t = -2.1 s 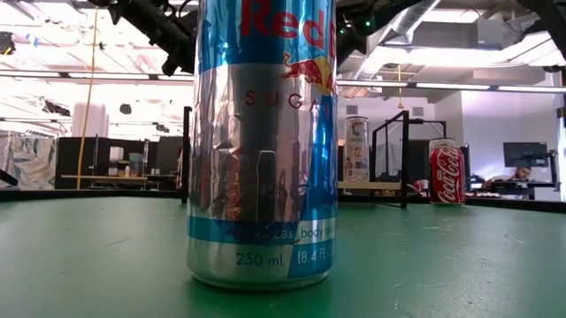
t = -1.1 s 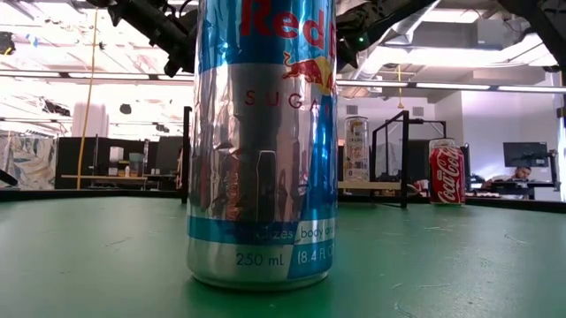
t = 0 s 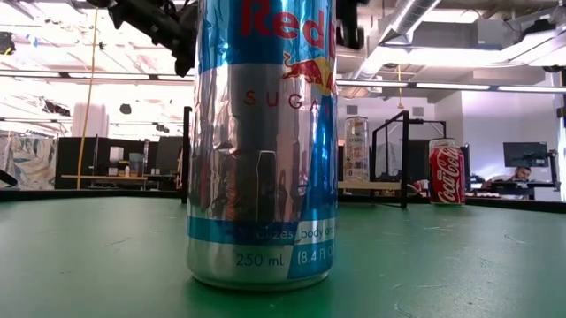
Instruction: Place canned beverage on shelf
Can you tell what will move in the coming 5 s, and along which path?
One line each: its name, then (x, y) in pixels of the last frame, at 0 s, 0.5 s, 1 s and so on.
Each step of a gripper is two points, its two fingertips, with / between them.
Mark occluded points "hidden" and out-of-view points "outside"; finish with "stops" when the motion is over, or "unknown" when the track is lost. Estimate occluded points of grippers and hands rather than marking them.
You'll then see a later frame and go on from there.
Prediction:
blue and silver slim can: hidden hidden hidden hidden (314, 151) (316, 123) hidden (322, 120) (322, 128) (322, 138) hidden
robot's right gripper: (309, 17)/(310, 23) outside (310, 38)/(318, 74) (305, 64)/(313, 92) (308, 114)/(316, 130) (317, 97)/(321, 109) (313, 76)/(316, 86) (327, 99)/(328, 105) (323, 111)/(326, 117) (323, 122)/(328, 127) (320, 118)/(328, 126)

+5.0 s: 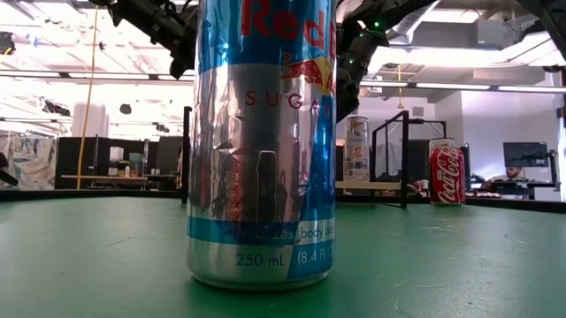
robot's left gripper: (225, 71)/(225, 71) (225, 71)/(225, 71) (246, 67)/(246, 67) (297, 97)/(297, 97) (299, 112)/(299, 112) (304, 124)/(304, 124) (306, 121)/(306, 121) (307, 120)/(307, 120) (308, 121)/(308, 121) (305, 122)/(305, 122) (304, 109)/(304, 109)
robot's right gripper: (320, 118)/(328, 126) (337, 81)/(341, 101) (321, 81)/(330, 95) (343, 102)/(343, 102) (338, 118)/(338, 118) (337, 123)/(337, 123) (335, 122)/(335, 122) (334, 122)/(335, 122) (335, 123)/(335, 123) (335, 123)/(335, 123) (340, 113)/(340, 113)

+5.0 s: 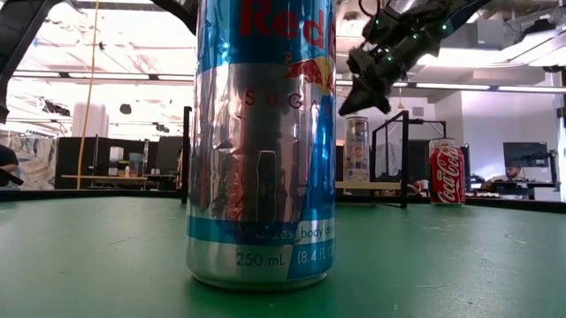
robot's left gripper: (304, 109)/(304, 109) (301, 112)/(301, 112) (305, 110)/(305, 110) (307, 123)/(307, 123) (312, 122)/(312, 122) (314, 120)/(314, 120) (314, 119)/(314, 119) (316, 88)/(316, 88) (274, 40)/(274, 40) (225, 35)/(225, 35) (212, 40)/(212, 40)
robot's right gripper: (340, 113)/(340, 113) (335, 111)/(335, 112) (336, 112)/(336, 112) (338, 113)/(338, 113) (340, 114)/(340, 114) (341, 114)/(341, 114) (341, 114)/(341, 114) (343, 107)/(343, 107) (356, 77)/(356, 77) (349, 44)/(349, 45) (388, 74)/(388, 74)

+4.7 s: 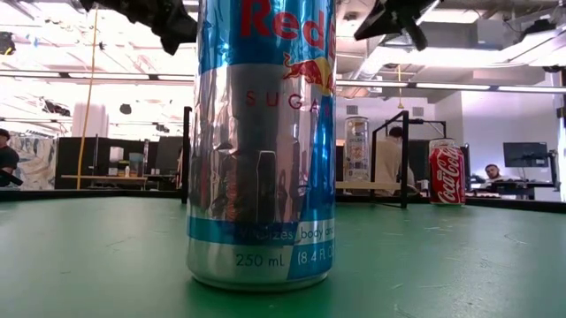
robot's left gripper: (214, 39)/(214, 39) (211, 42)/(211, 42) (214, 38)/(214, 38) (212, 43)/(212, 43) (212, 46)/(212, 46) stops
robot's right gripper: (355, 40)/(355, 40) (404, 96)/(404, 96) (421, 110)/(423, 111) (433, 121)/(437, 120) (421, 120)/(438, 119) (417, 113)/(439, 113) (425, 114)/(450, 110) (422, 124)/(451, 120) (427, 134)/(457, 129) (425, 139)/(456, 136) (421, 156)/(451, 152)

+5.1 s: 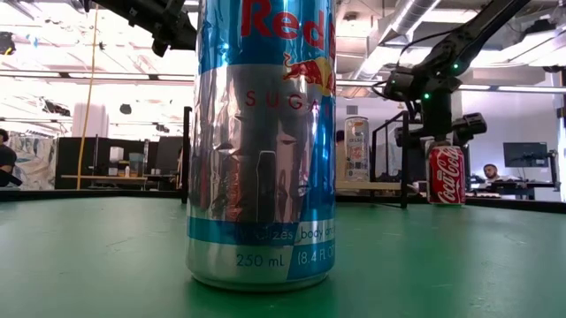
white Celsius can: (440, 170) (412, 132) (384, 94) (356, 56) (354, 94) (360, 135) (358, 141) (358, 143) (358, 144) stops
robot's right gripper: (422, 156)/(451, 152) (423, 145)/(446, 142) (405, 74)/(427, 75) (352, 34)/(372, 40) (346, 73)/(367, 74) (350, 113)/(370, 111) (350, 121)/(369, 120) (348, 128)/(367, 128) (348, 127)/(372, 126) (348, 119)/(372, 119) (351, 119)/(375, 118)

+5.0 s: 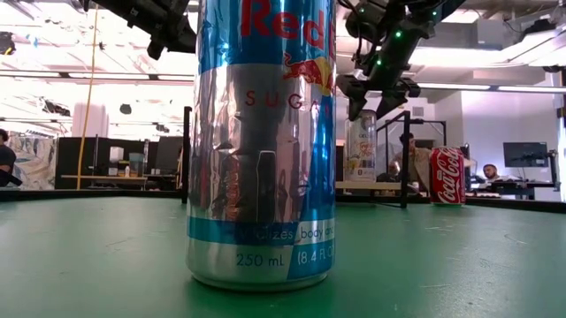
red Coca-Cola can: (447, 176) (447, 176) (447, 176) (447, 176) (447, 176) (447, 176) (447, 176) (413, 118) (386, 72) hidden hidden
robot's left gripper: (210, 52)/(210, 52) (210, 52)/(210, 52) (209, 55)/(209, 55) (216, 63)/(216, 63) (218, 62)/(218, 62) (219, 60)/(219, 60) (220, 58)/(220, 58) (220, 58)/(220, 58) (220, 58)/(220, 58) (217, 65)/(217, 65) (207, 62)/(207, 62)
robot's right gripper: (351, 119)/(375, 118) (347, 111)/(370, 110) (358, 76)/(382, 76) (417, 96)/(448, 93) (421, 137)/(453, 138) (428, 154)/(460, 155) (430, 158)/(457, 158) (418, 118)/(443, 119) (364, 31)/(384, 39) (274, 19)/(291, 33) (233, 76)/(253, 88)

